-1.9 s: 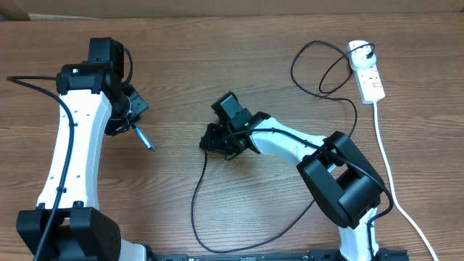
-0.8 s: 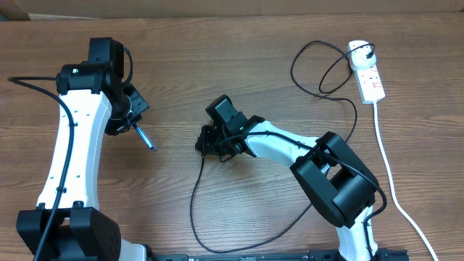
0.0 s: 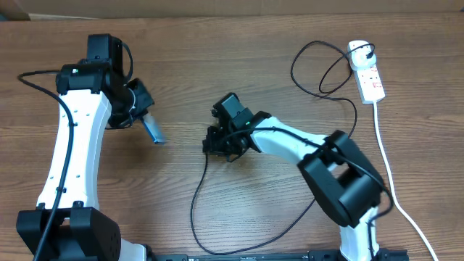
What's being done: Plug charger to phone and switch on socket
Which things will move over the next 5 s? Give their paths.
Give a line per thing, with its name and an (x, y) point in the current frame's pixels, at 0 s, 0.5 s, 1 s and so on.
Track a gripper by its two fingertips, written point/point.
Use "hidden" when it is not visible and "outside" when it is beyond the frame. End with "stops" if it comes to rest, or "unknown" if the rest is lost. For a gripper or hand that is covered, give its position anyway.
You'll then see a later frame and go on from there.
Galaxy smartphone: (147, 121) (171, 83) (165, 71) (162, 64) stops
black charger cable: (291, 149) (293, 144) (290, 138) (287, 134) stops
robot's left gripper: (144, 111)/(144, 111) (175, 73)/(175, 73) (170, 59)/(170, 59) (166, 56)/(166, 56) stops
robot's right gripper: (207, 150)/(207, 150) (202, 143)/(202, 143) (192, 134)/(192, 134) (191, 123)/(191, 123) (183, 125)/(183, 125) stops

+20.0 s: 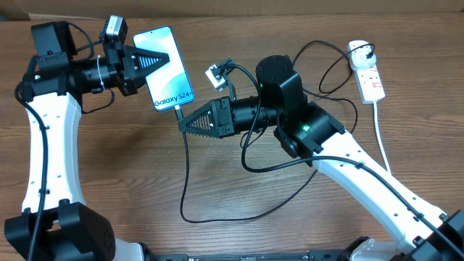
Galaxy smartphone: (164, 68) (164, 69) (165, 69) (165, 69) (166, 69) (169, 69) (170, 70) (170, 70) (171, 70) (156, 66) (138, 75)
robot's left gripper: (169, 60)/(169, 60) (169, 60)/(169, 60) (169, 60)/(169, 60) (169, 60)/(169, 60) (170, 60)/(170, 60) (173, 61)/(173, 61) (173, 61)/(173, 61) (173, 61)/(173, 61) (176, 62)/(176, 62) (176, 60)/(176, 60) (125, 78)/(125, 77)
robot's right gripper: (183, 125)/(183, 125) (184, 127)/(184, 127) (184, 127)/(184, 127) (184, 126)/(184, 126) (185, 125)/(185, 125) (184, 126)/(184, 126) (189, 125)/(189, 125) (189, 125)/(189, 125) (192, 120)/(192, 120) (195, 120)/(195, 120) (208, 116)/(217, 120)

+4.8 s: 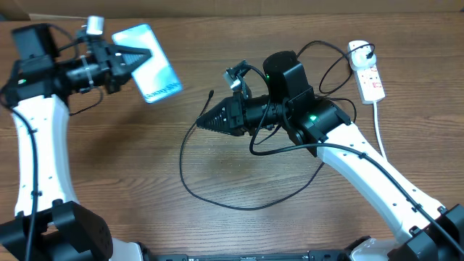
Galaxy smartphone: (147, 63) (127, 88) (118, 100) (119, 101) (119, 102) (119, 102) (119, 102) (119, 102) (126, 98) (126, 106) (123, 106)
black charger cable: (286, 127) (286, 127) (286, 127) (286, 127) (286, 127) (286, 127) (286, 127) (286, 127) (288, 130) (291, 132) (294, 135)
robot's left gripper: (149, 55)/(149, 55) (120, 93)/(121, 93) (119, 95)/(119, 95) (119, 96)/(120, 96) (120, 96)/(120, 96) (120, 96)/(120, 96) (120, 96)/(120, 96) (120, 96)/(120, 96) (127, 91)/(127, 90) (133, 89)/(133, 89) (130, 111)/(130, 111)
robot's right gripper: (201, 123)/(201, 124) (209, 109)/(226, 117) (211, 76)/(226, 85) (212, 88)/(222, 96) (209, 92)/(217, 98) (209, 91)/(217, 96) (210, 94)/(214, 97) (211, 97)/(211, 97) (206, 105)/(206, 105) (207, 95)/(207, 95) (214, 125)/(214, 125)

